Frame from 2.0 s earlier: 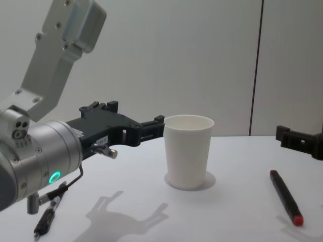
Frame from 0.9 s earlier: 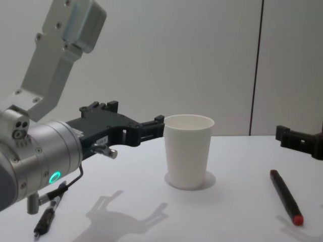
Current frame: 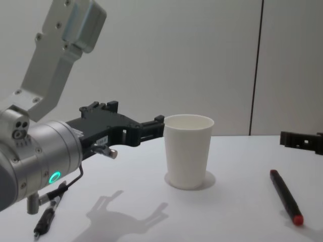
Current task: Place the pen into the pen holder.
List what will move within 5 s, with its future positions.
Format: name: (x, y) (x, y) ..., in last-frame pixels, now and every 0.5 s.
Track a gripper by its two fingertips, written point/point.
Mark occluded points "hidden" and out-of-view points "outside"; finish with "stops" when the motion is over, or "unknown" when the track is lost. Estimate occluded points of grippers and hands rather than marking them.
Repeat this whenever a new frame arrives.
black marker with red ends: (286, 197) (286, 197) (286, 197) (286, 197) (286, 197) (286, 197) (286, 197) (287, 196) (289, 188) (292, 180) (291, 162)
right gripper: (283, 138)/(322, 134) (276, 145)/(318, 142) (270, 152)/(312, 151) (263, 159)/(306, 160) (258, 166)/(300, 167) (255, 169)/(296, 171) (256, 173)/(292, 174) (266, 175)/(288, 175) (268, 166)/(283, 165) (269, 157)/(278, 155) (268, 138)/(275, 135)

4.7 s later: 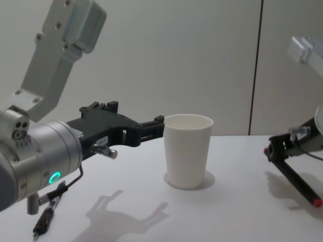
black marker with red ends: (293, 177) (290, 152) (284, 126) (269, 100) (246, 79) (226, 65) (212, 55) (202, 49) (198, 49) (194, 48) (184, 74)
right gripper: (270, 154)/(277, 151) (267, 127)/(274, 124) (263, 101)/(272, 98) (251, 75)/(263, 71) (230, 54)/(242, 50) (211, 40)/(222, 36) (197, 29)/(209, 25) (188, 22)/(200, 18) (183, 22)/(195, 18) (179, 21)/(191, 17) (169, 39)/(182, 34)

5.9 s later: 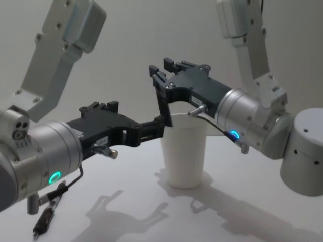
black marker with red ends: (167, 121) (186, 136) (189, 139) stops
left gripper: (114, 107)/(160, 123) (114, 107)/(160, 123) (114, 107)/(160, 123) (114, 107)/(160, 123) (114, 107)/(160, 123) (114, 107)/(160, 123) (114, 107)/(160, 123) (111, 109)/(158, 124) (99, 118)/(147, 132) (88, 126)/(135, 140) (74, 139)/(122, 151)
right gripper: (153, 71)/(168, 64) (153, 74)/(183, 59) (164, 75)/(202, 58) (192, 74)/(232, 59) (224, 78)/(265, 65) (243, 88)/(285, 76) (260, 99)/(302, 88) (273, 108)/(316, 98) (275, 109)/(318, 99) (276, 110)/(320, 101) (278, 111)/(321, 102)

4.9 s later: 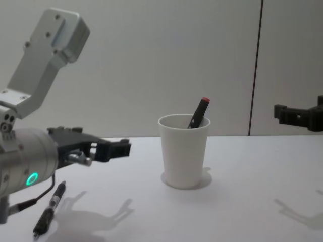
black and silver ballpoint pen: (50, 210) (50, 210) (50, 210) (50, 210) (50, 210) (50, 211) (50, 212) (49, 207) (47, 192) (51, 168) (67, 139)
left gripper: (78, 133)/(126, 146) (57, 161)/(103, 173) (36, 189)/(81, 200) (26, 196)/(71, 208) (21, 199)/(66, 210) (31, 204)/(61, 212) (41, 209)/(56, 214) (45, 207)/(53, 210) (43, 193)/(52, 195) (46, 171)/(55, 174) (60, 145)/(69, 147)

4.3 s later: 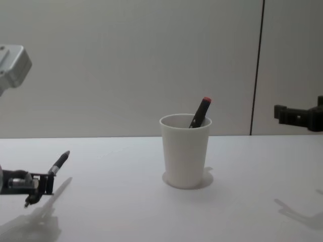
black and silver ballpoint pen: (47, 179) (57, 152) (83, 120) (119, 108) (155, 96) (187, 90) (212, 92) (224, 92) (227, 91) stops
left gripper: (43, 180)/(51, 184) (50, 157)/(60, 159) (73, 127)/(83, 130) (106, 116)/(116, 119) (138, 105)/(148, 109) (166, 100)/(176, 104) (186, 103)/(198, 108) (197, 104)/(208, 109) (199, 104)/(211, 109) stops
right gripper: (278, 111)/(321, 102) (278, 111)/(321, 102) (278, 111)/(321, 102) (278, 111)/(321, 102) (278, 111)/(321, 102) (278, 111)/(321, 102) (278, 111)/(321, 102) (277, 111)/(321, 102) (276, 111)/(319, 101) (275, 109)/(315, 101) (276, 106)/(311, 101)

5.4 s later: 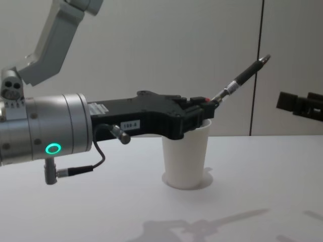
right gripper: (280, 100)/(310, 99) (280, 88)/(301, 92) (268, 81)/(284, 94) (251, 81)/(266, 97) (237, 82)/(249, 99) (234, 73)/(245, 93) (241, 62)/(250, 84) (243, 62)/(250, 85) (242, 64)/(247, 88) (241, 65)/(244, 83) (240, 67)/(241, 78)

